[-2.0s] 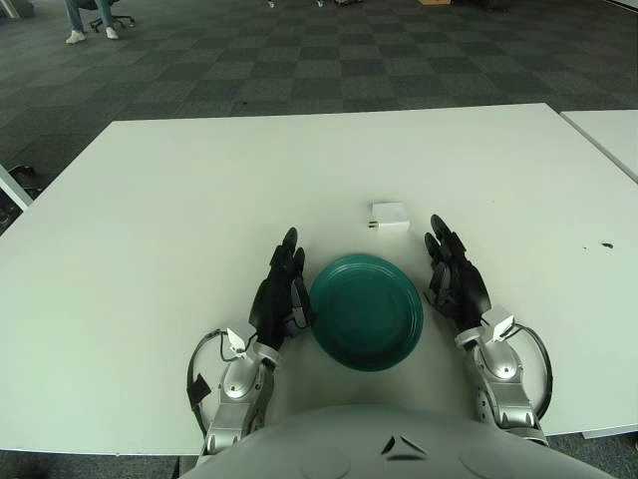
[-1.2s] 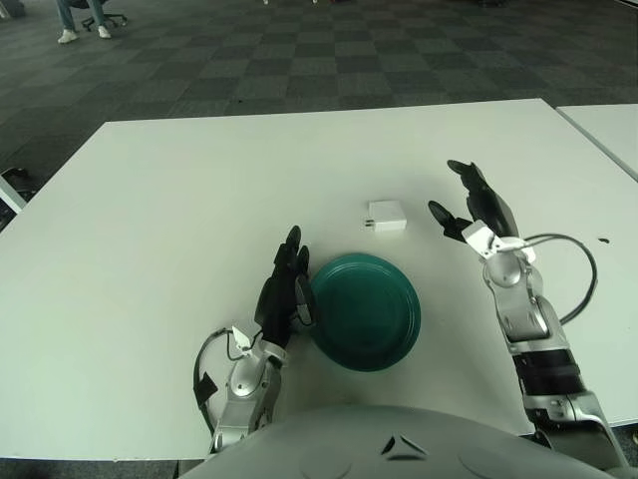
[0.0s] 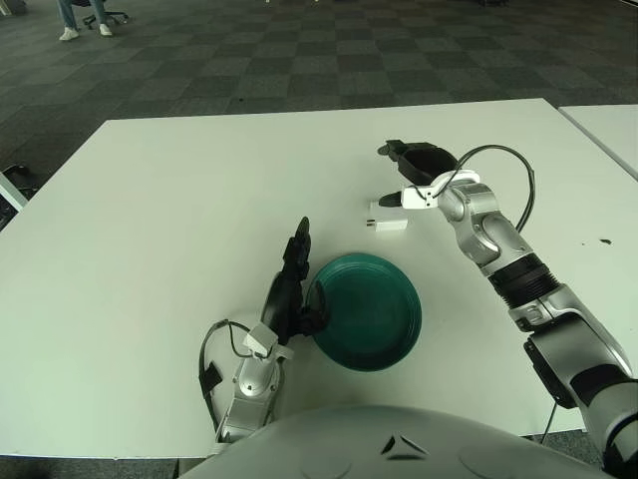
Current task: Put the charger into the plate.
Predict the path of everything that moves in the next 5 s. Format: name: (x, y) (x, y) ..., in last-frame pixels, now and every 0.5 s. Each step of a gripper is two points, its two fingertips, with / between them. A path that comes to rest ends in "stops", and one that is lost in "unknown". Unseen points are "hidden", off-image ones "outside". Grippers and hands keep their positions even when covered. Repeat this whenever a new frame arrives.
white charger: (389, 217) (389, 217) (389, 217) (389, 217) (391, 215) (399, 210) (404, 208) (410, 206) (417, 204) (413, 184) (393, 172)
left gripper: (318, 282)/(305, 218) (302, 270)/(292, 216) (307, 273)/(296, 218) (305, 273)/(295, 222) (304, 270)/(293, 224) (304, 270)/(291, 224) (304, 269)/(289, 223) (305, 268)/(289, 223) (304, 267)/(288, 221) (305, 270)/(288, 221) (305, 273)/(285, 220)
right gripper: (380, 202)/(378, 151) (372, 216)/(365, 169) (374, 226)/(367, 182) (380, 236)/(371, 193) (382, 234)/(374, 192) (389, 228)/(385, 190) (394, 225)/(393, 189) (399, 223)/(400, 187) (405, 221)/(407, 186) (402, 204)/(405, 167) (384, 195)/(382, 154)

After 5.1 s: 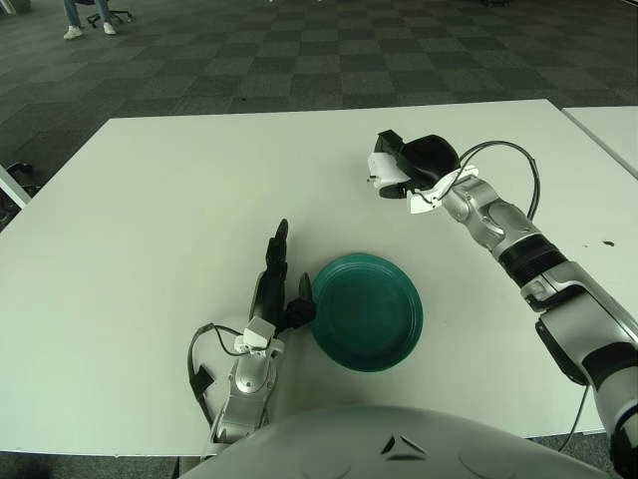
white charger: (388, 171) (375, 211) (362, 251) (351, 288) (348, 310) (349, 316) (348, 316) (354, 298) stops
left gripper: (305, 273)/(284, 220) (302, 274)/(282, 220) (299, 275)/(281, 221) (295, 274)/(278, 221) (290, 269)/(275, 221) stops
right gripper: (380, 194)/(377, 152) (372, 237)/(361, 191) (365, 280)/(345, 229) (358, 319)/(331, 265) (358, 340)/(326, 286) (363, 345)/(327, 292) (362, 344)/(326, 292) (365, 325)/(331, 274) (365, 313)/(309, 249) (368, 309)/(311, 242) (374, 234)/(344, 172)

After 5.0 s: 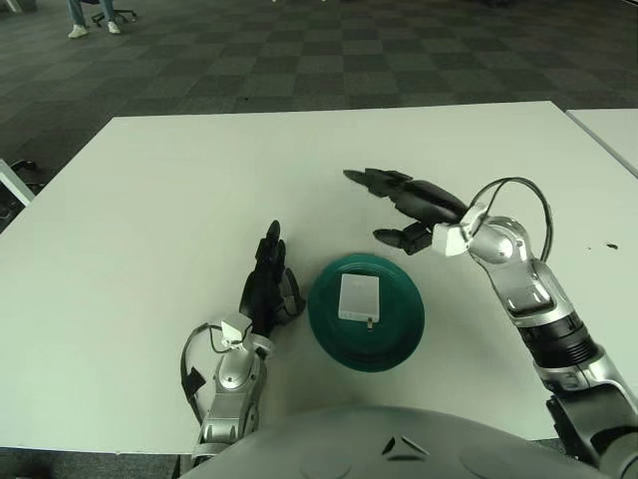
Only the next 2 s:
left gripper: (288, 268)/(275, 221) (290, 275)/(279, 224) (288, 277)/(281, 227) (282, 280)/(276, 228) (283, 285)/(275, 232)
right gripper: (374, 234)/(344, 172) (425, 236)/(415, 186) (459, 243)/(446, 202) (480, 246)/(467, 212) (445, 269)/(429, 232)

